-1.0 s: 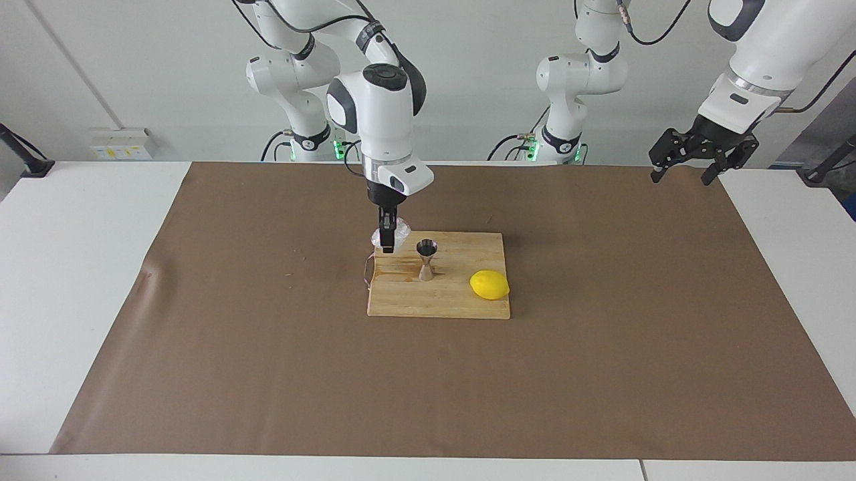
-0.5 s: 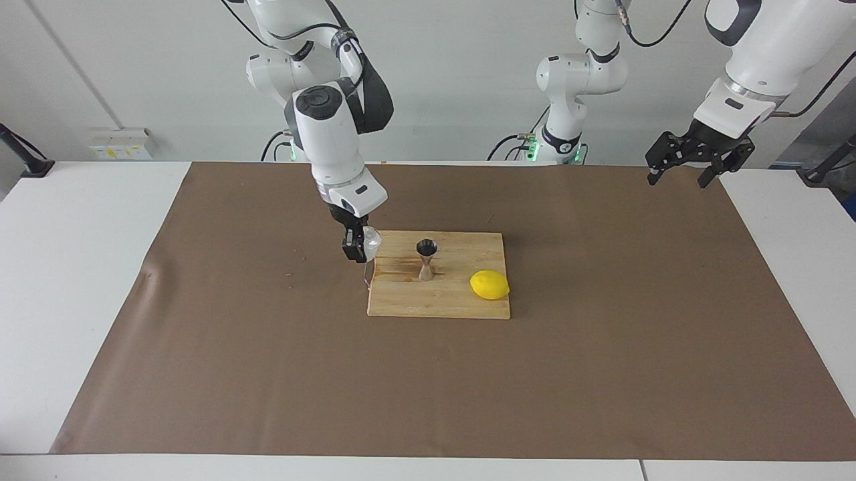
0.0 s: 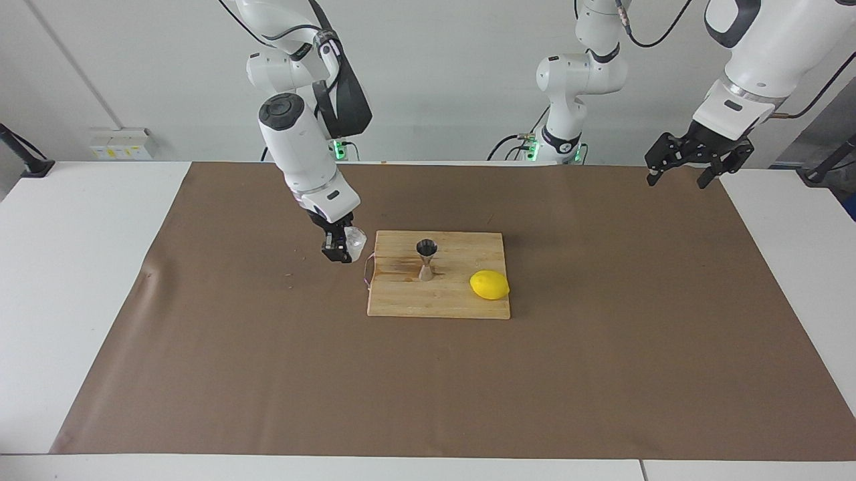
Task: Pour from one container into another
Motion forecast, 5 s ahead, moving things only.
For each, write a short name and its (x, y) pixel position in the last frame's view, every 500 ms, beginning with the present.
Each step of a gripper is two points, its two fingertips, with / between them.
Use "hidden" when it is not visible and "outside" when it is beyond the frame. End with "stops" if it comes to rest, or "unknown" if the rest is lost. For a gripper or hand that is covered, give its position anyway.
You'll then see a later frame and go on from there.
small translucent cup: (352, 242) (331, 246) (313, 249) (276, 251) (268, 257) stops
robot's right gripper: (347, 261)/(351, 244) (335, 263)/(338, 245) (304, 267)/(309, 249) (277, 266)/(282, 249) (267, 270)/(271, 254) (269, 274)/(273, 258) (269, 274)/(275, 256) (263, 279)/(272, 249) (254, 265)/(267, 235) (249, 256)/(271, 225) (253, 240)/(291, 217)

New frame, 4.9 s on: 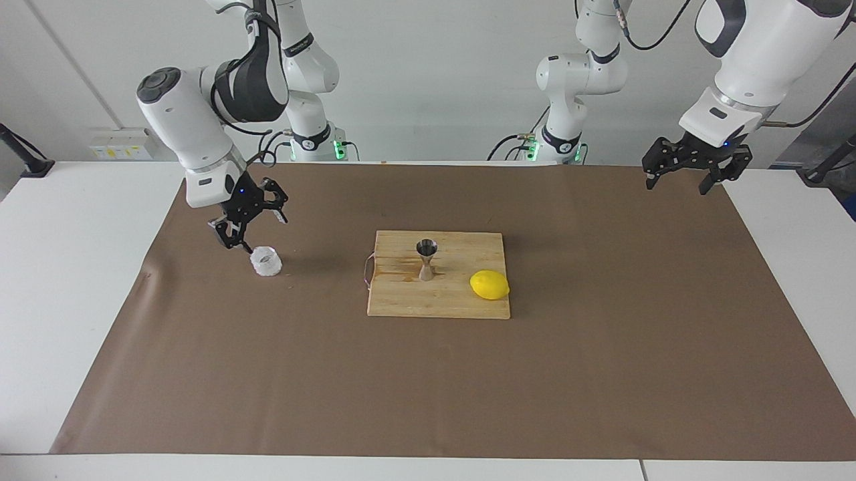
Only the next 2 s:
robot's left gripper: (654, 184)/(703, 189) (661, 182)/(710, 186) (667, 181)/(717, 185) stops
robot's right gripper: (252, 244)/(288, 220) (246, 216)/(294, 206) (227, 177)/(277, 176) (221, 167)/(270, 167) (222, 162)/(269, 165)

